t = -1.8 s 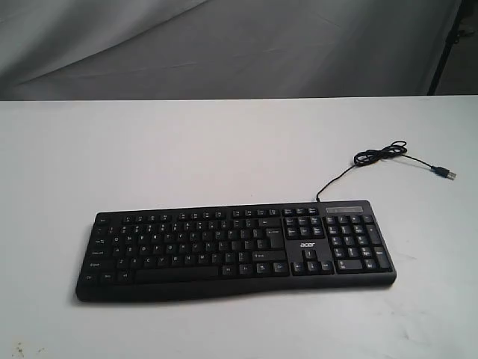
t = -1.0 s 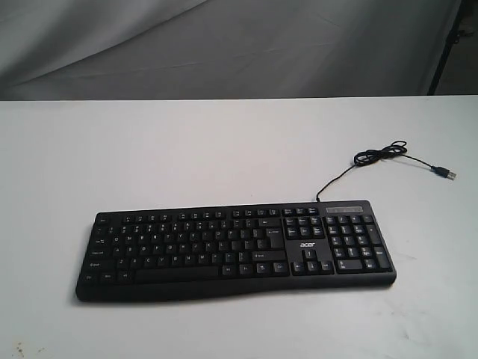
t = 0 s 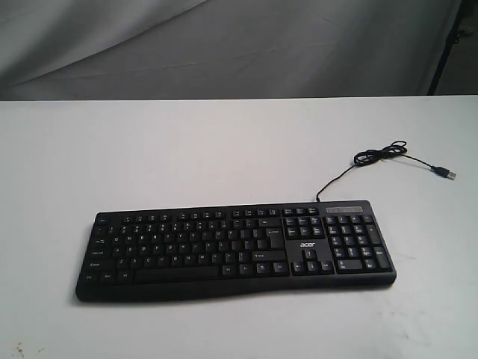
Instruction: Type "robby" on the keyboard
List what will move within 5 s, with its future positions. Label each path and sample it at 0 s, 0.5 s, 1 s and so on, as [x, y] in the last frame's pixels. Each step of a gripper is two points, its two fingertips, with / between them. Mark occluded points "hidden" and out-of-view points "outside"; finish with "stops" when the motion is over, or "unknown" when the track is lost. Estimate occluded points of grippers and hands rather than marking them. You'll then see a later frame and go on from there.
robot's right gripper: outside [322, 132]/[322, 132] [178, 173]/[178, 173] [149, 201]/[149, 201] [150, 217]/[150, 217] [148, 226]/[148, 226] [152, 233]/[152, 233] [151, 231]/[151, 231] [197, 214]/[197, 214] [222, 219]/[222, 219] [218, 224]/[218, 224]

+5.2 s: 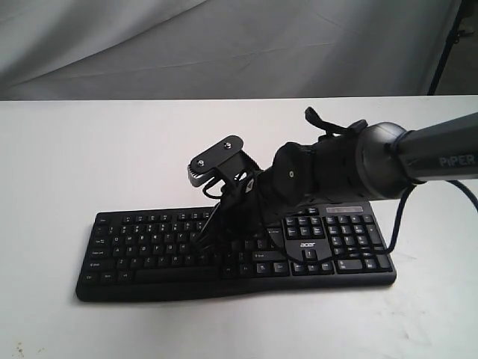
robot's right gripper: [217, 222]/[217, 222] [218, 225]/[218, 225] [191, 225]/[191, 225] [160, 248]/[160, 248] [167, 253]/[167, 253] [170, 257]/[170, 257] [168, 247]/[168, 247] [172, 256]/[172, 256] [165, 237]/[165, 237] [186, 215]/[186, 215] [183, 218]/[183, 218]

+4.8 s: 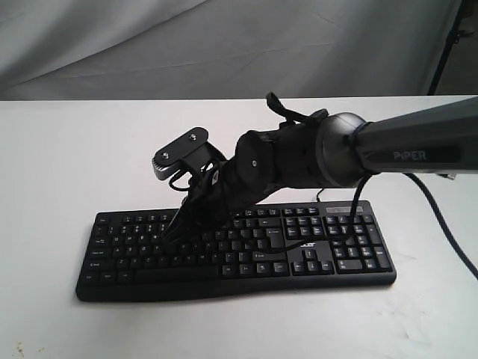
robot's right gripper: [187, 217]/[187, 217] [170, 221]/[170, 221] [174, 231]/[174, 231] [175, 232]/[175, 232] [177, 233]/[177, 233] [171, 216]/[171, 216] [200, 203]/[200, 203] [317, 157]/[317, 157] [338, 139]/[338, 139] outside outside

